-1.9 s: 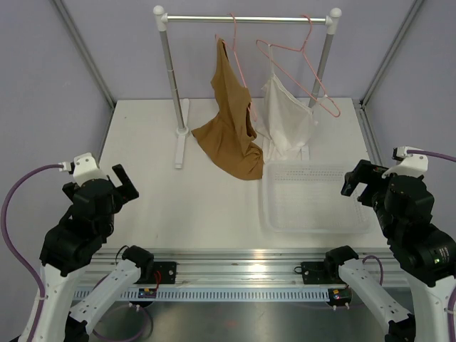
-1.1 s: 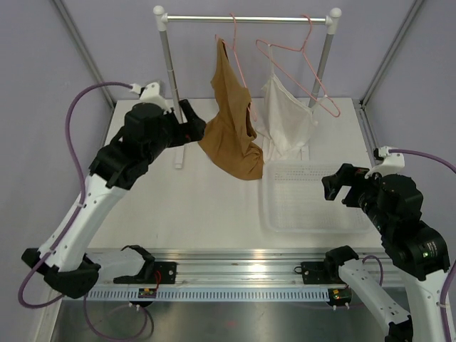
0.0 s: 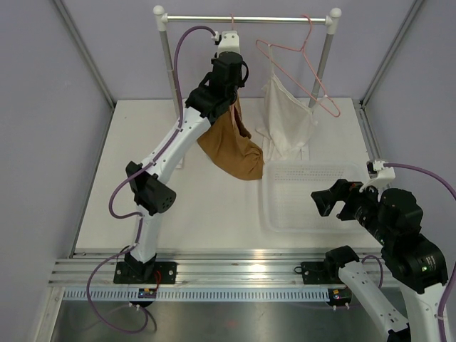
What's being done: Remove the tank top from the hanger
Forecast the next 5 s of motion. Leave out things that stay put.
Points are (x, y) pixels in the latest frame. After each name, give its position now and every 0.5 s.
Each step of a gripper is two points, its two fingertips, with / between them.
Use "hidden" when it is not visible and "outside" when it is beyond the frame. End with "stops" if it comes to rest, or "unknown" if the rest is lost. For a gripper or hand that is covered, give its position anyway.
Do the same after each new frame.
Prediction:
brown tank top: (229, 130) (226, 131) (220, 130) (196, 171) (190, 216) (190, 217) (191, 217) (194, 213) (199, 210) (203, 211) (210, 212)
pink wire hanger: (232, 73) (222, 64) (203, 63) (177, 137) (175, 197) (177, 202) (177, 201) (180, 198) (186, 187) (197, 133) (174, 105)
robot's left gripper: (228, 71)/(233, 71) (223, 69)/(223, 69) (202, 64)/(202, 64) (173, 136)/(173, 136) (170, 200)/(171, 201) (174, 204)/(174, 204) (174, 202)/(175, 202) (178, 202)/(179, 202) (183, 200)/(183, 200) (197, 153)/(198, 153) (172, 111)/(172, 111)
robot's right gripper: (313, 193)/(339, 192) (313, 192)/(338, 192) (312, 191)/(338, 190) (285, 181)/(301, 173) (226, 177)/(240, 169) (204, 177)/(219, 171) (208, 170)/(215, 167) (228, 157)/(228, 157) (244, 157)/(244, 157) (240, 168)/(240, 168) (235, 181)/(236, 180)

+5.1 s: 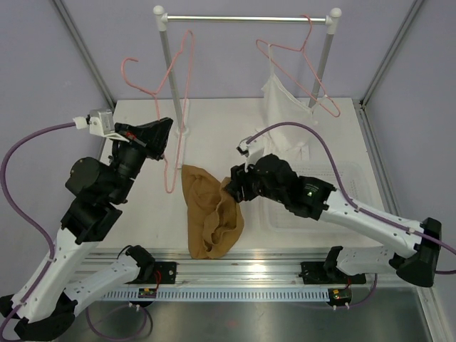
brown tank top: (211, 212) (215, 214) (215, 214) (215, 214) (215, 214) (215, 214) (215, 214) (215, 216) (231, 187) (293, 175) (300, 205)
pink wire hanger: (170, 104) (195, 128) (204, 68) stops
robot's left gripper: (171, 118)/(171, 118) (197, 130)/(197, 130) (205, 67)/(206, 67) (198, 60)/(199, 60) (202, 67)/(204, 67) (167, 73)/(196, 68) (116, 160)/(145, 153) (119, 189)/(148, 181) (116, 186)/(144, 178) stops
robot's right gripper: (226, 188)/(237, 181) (233, 183)/(257, 172) (251, 186)/(275, 175) (256, 190)/(280, 180) (248, 196)/(271, 184) (224, 198)/(246, 184) (206, 210)/(226, 195) (213, 214)/(213, 214) (229, 169)/(230, 169) (303, 159)/(304, 159) (304, 187)/(305, 187)

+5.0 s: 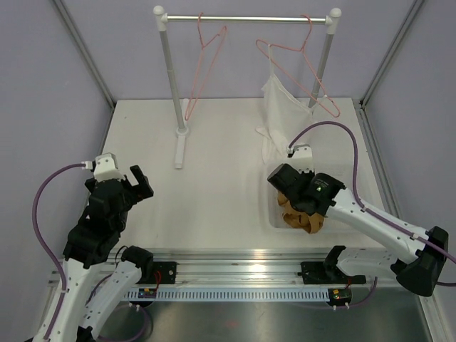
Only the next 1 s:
robot's left gripper: (117, 186)/(145, 177) (110, 188)/(138, 177) (92, 188)/(122, 177)
robot's right gripper: (304, 187)/(305, 187) (292, 171)/(321, 170) (321, 158)/(355, 160)

